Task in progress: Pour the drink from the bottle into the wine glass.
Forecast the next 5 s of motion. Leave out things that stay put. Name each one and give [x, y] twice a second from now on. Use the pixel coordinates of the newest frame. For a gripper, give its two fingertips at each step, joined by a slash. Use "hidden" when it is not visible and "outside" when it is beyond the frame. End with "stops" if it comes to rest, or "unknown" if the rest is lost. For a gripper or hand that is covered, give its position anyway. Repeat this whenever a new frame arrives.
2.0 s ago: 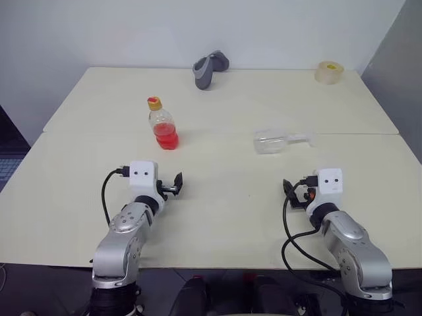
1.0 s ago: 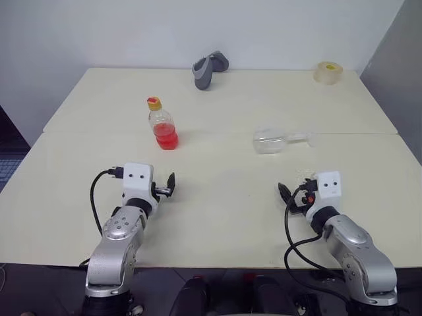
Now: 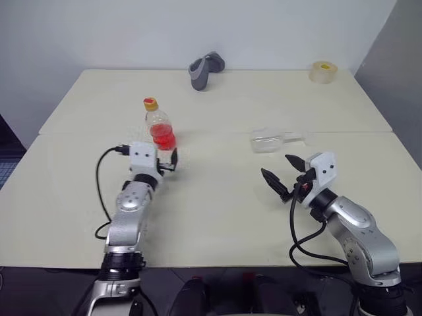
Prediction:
plastic bottle of red drink: [163, 126] [163, 126] [162, 125] [163, 126] [164, 127] [165, 127] [177, 139] [199, 160] [208, 161] [217, 163] [212, 169]
yellow bottle cap with red mark: [154, 103] [154, 102] [154, 100] [155, 102] [157, 102] [159, 103] [171, 115] [196, 137] [207, 137] [218, 137] [212, 144]
left gripper: [140, 147]/[176, 147] [131, 136]/[166, 136] [136, 129]/[170, 131] [143, 126]/[175, 129] [148, 123]/[175, 126] [152, 121]/[175, 124] [168, 131]/[187, 135] [196, 151]/[211, 158] [206, 152]/[221, 160] [216, 153]/[230, 163] [211, 159]/[226, 169]
right gripper: [261, 168]/[285, 155] [258, 170]/[281, 156] [258, 168]/[282, 155] [259, 168]/[284, 155] [260, 166]/[286, 154] [261, 165]/[287, 152] [246, 154]/[270, 140] [211, 142]/[230, 121] [207, 139]/[221, 124] [203, 136]/[211, 128] [198, 145]/[203, 135]

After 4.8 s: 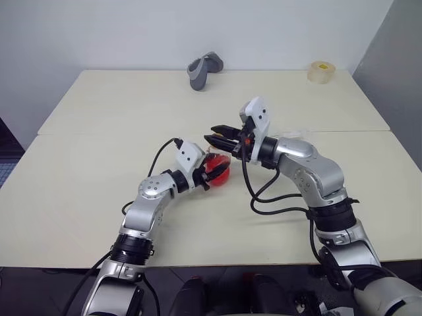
plastic bottle of red drink: [217, 163] [206, 178] [206, 167] [208, 155] [212, 145] [207, 150] [207, 173] [208, 172] [206, 149] [209, 146] [214, 145]
yellow bottle cap with red mark: [218, 137] [202, 153] [202, 142] [204, 130] [208, 120] [202, 125] [202, 150] [203, 148] [201, 122] [204, 120] [210, 120]
left gripper: [216, 153]/[230, 162] [204, 168]/[220, 179] [204, 157]/[219, 167] [206, 145]/[222, 153] [210, 136]/[226, 143] [204, 141]/[220, 149] [208, 164]/[221, 174] [210, 163]/[222, 173] [203, 140]/[218, 148] [205, 137]/[221, 144] [210, 137]/[226, 144]
right gripper: [204, 136]/[211, 128] [191, 159]/[190, 145] [202, 150]/[207, 127] [204, 135]/[217, 110] [197, 122]/[213, 106] [193, 129]/[201, 117] [178, 153]/[176, 131] [181, 153]/[184, 126] [200, 132]/[218, 106] [195, 125]/[214, 100] [196, 121]/[216, 96]

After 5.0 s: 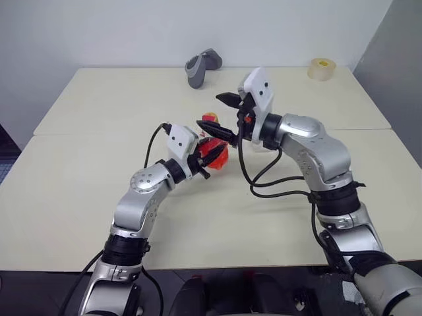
plastic bottle of red drink: [214, 145] [209, 144] [209, 144] [209, 144] [208, 149] stops
yellow bottle cap with red mark: [210, 120] [204, 119] [204, 119] [204, 119] [204, 124] [203, 123] stops
left gripper: [210, 137]/[226, 144] [205, 136]/[222, 143] [205, 136]/[222, 143] [205, 137]/[222, 144] [206, 141]/[222, 148] [204, 141]/[220, 147] stops
right gripper: [196, 121]/[216, 96] [237, 121]/[257, 100] [191, 122]/[210, 97] [189, 120]/[210, 97] [199, 130]/[218, 103] [208, 131]/[226, 107] [217, 133]/[235, 111] [195, 129]/[214, 105] [181, 130]/[200, 106] [178, 126]/[197, 103] [179, 125]/[197, 103]

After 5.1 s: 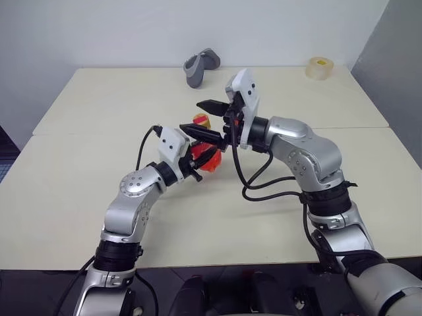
plastic bottle of red drink: [206, 148] [206, 148] [210, 170] [209, 187] [211, 193] [217, 172] [209, 160] [173, 141] [140, 134] [133, 137] [134, 138]
yellow bottle cap with red mark: [201, 121] [201, 121] [206, 145] [223, 132] [241, 131] [282, 169] [280, 177] hidden hidden hidden hidden
left gripper: [202, 140]/[218, 147] [202, 140]/[218, 147] [208, 161]/[224, 170] [209, 179]/[223, 189] [211, 185]/[223, 195] [216, 165]/[229, 172] [206, 155]/[220, 161] [164, 135]/[182, 138] [129, 128]/[148, 129] [120, 135]/[142, 135] [121, 148]/[151, 148]
right gripper: [179, 126]/[196, 104] [185, 120]/[193, 111] [192, 153]/[191, 138] [208, 142]/[205, 125] [226, 139]/[224, 123] [270, 165]/[278, 160] [267, 173]/[288, 166] [231, 164]/[251, 145] [203, 157]/[223, 132] [200, 156]/[220, 132] [209, 156]/[228, 133]

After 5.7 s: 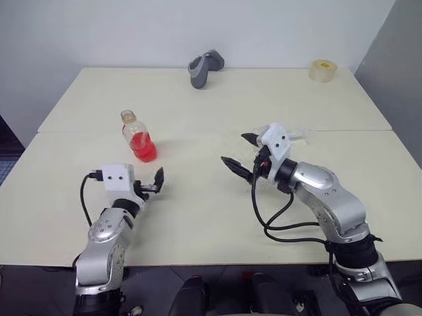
clear wine glass: [277, 140] [277, 140] [277, 140] [277, 140] [276, 139] [260, 126] [209, 92] [209, 126] [214, 131] stops
left gripper: [123, 167]/[162, 167] [194, 170]/[218, 185] [208, 171]/[229, 187] [204, 171]/[226, 186] [201, 170]/[224, 185] [193, 172]/[217, 185] [164, 186]/[191, 192] [161, 188]/[189, 195] [159, 184]/[188, 191] [147, 184]/[176, 191] [123, 183]/[152, 191]
right gripper: [221, 157]/[241, 135] [280, 152]/[297, 127] [290, 148]/[302, 123] [286, 146]/[293, 121] [286, 141]/[288, 124] [273, 131]/[275, 124] [211, 120]/[218, 117] [206, 149]/[212, 146] [210, 154]/[217, 150] [217, 164]/[230, 152] [228, 176]/[245, 153]

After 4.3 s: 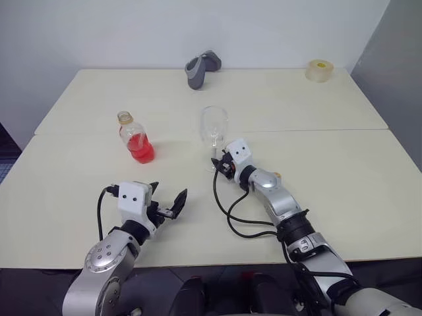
plastic bottle of red drink: [136, 139] [136, 139] [136, 139] [136, 139] [136, 139] [136, 138] [139, 136] [151, 108] [171, 93] [181, 92] [180, 92]
left gripper: [159, 182]/[187, 189] [129, 186]/[158, 194] [123, 170]/[153, 177] [123, 148]/[153, 156] [124, 130]/[154, 137] [127, 129]/[158, 135] [131, 127]/[153, 131] [146, 100]/[165, 105] [168, 84]/[181, 100] [179, 81]/[186, 102] [178, 78]/[183, 101]
right gripper: [211, 158]/[222, 151] [226, 173]/[242, 154] [224, 175]/[241, 151] [217, 174]/[235, 147] [212, 171]/[229, 141] [213, 164]/[232, 136] [214, 159]/[233, 133] [214, 152]/[233, 124] [215, 140]/[236, 112] [212, 133]/[234, 107] [210, 133]/[232, 107]

